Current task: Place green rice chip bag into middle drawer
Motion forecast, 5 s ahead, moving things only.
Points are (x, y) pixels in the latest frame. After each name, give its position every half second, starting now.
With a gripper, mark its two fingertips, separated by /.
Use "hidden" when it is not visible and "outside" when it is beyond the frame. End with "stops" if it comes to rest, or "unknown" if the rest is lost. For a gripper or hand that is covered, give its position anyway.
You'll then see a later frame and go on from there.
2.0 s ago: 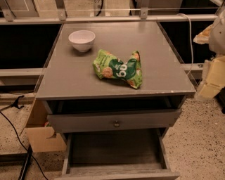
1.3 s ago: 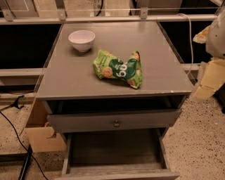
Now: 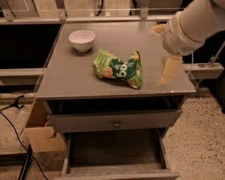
robot gripper: (150, 31)/(159, 85) (149, 26)/(161, 82) (146, 26)/(161, 81) (143, 24)/(162, 78) (140, 22)/(162, 75) (138, 22)/(164, 74) (136, 22)/(167, 73) (138, 22)/(170, 66) (140, 21)/(173, 60) (141, 22)/(172, 61) (141, 24)/(169, 64)

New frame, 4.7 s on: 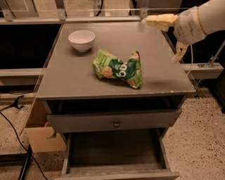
green rice chip bag: (119, 69) (119, 69) (119, 69) (119, 69) (119, 69) (119, 69) (119, 69) (119, 69) (119, 69) (108, 68) (105, 67)
robot gripper: (142, 22)/(172, 62) (140, 25)/(167, 65) (138, 29)/(163, 69) (136, 32)/(158, 72) (133, 33)/(155, 72) (131, 34)/(151, 73) (129, 33)/(147, 73) (127, 33)/(142, 74) (122, 37)/(138, 74) (123, 52)/(129, 64) (124, 57)/(126, 60)

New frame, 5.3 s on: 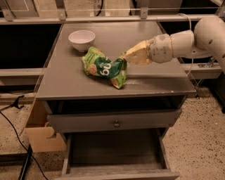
green rice chip bag: (105, 67) (105, 67) (104, 67) (103, 67) (102, 67) (102, 67) (102, 67) (102, 67) (102, 67) (100, 66) (94, 65)
robot gripper: (124, 57)/(125, 59) (124, 57)/(125, 59) (123, 49)/(130, 65) (123, 37)/(137, 73) (121, 33)/(138, 76) (118, 33)/(136, 75) (115, 33)/(135, 73) (109, 33)/(131, 71) (104, 33)/(127, 71) (100, 37)/(121, 70) (100, 49)/(112, 66)

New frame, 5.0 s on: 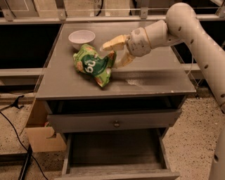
green rice chip bag: (94, 65) (87, 67) (85, 67) stops
robot gripper: (100, 49)/(112, 66) (103, 54)/(107, 60) (104, 56)/(106, 58) (104, 56)/(106, 58) (104, 56)/(106, 58) (98, 43)/(116, 69) (96, 35)/(122, 72) (86, 36)/(120, 67) (75, 45)/(118, 62) (67, 56)/(116, 58) (66, 64)/(114, 57)

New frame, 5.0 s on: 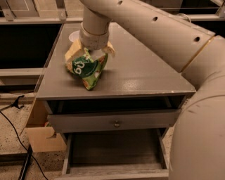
green rice chip bag: (85, 67) (85, 67) (85, 67) (85, 67) (84, 67) (83, 67) (82, 67) (86, 70) (93, 75) (100, 88) (102, 99)
robot gripper: (66, 64)/(114, 57) (71, 64)/(116, 61) (75, 63)/(117, 66) (78, 65)/(112, 69) (82, 66)/(104, 70) (83, 67)/(99, 69) (83, 67)/(96, 69) (87, 69)/(101, 70) (93, 73)/(108, 74) (100, 88)/(116, 88) (103, 99)/(120, 99)

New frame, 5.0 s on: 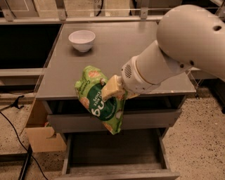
green rice chip bag: (102, 99) (111, 103) (128, 113) (137, 125) (140, 133) (140, 137) (139, 149) (136, 156) (132, 161) (133, 159) (133, 158)
robot gripper: (103, 99)/(120, 99) (112, 103)/(128, 103) (129, 112)/(145, 112) (139, 124)/(155, 126) (142, 131)/(157, 133) (142, 136)/(157, 138) (142, 147)/(157, 148) (139, 155)/(153, 157) (134, 160)/(147, 162) (135, 160)/(148, 162) (135, 159)/(147, 161)

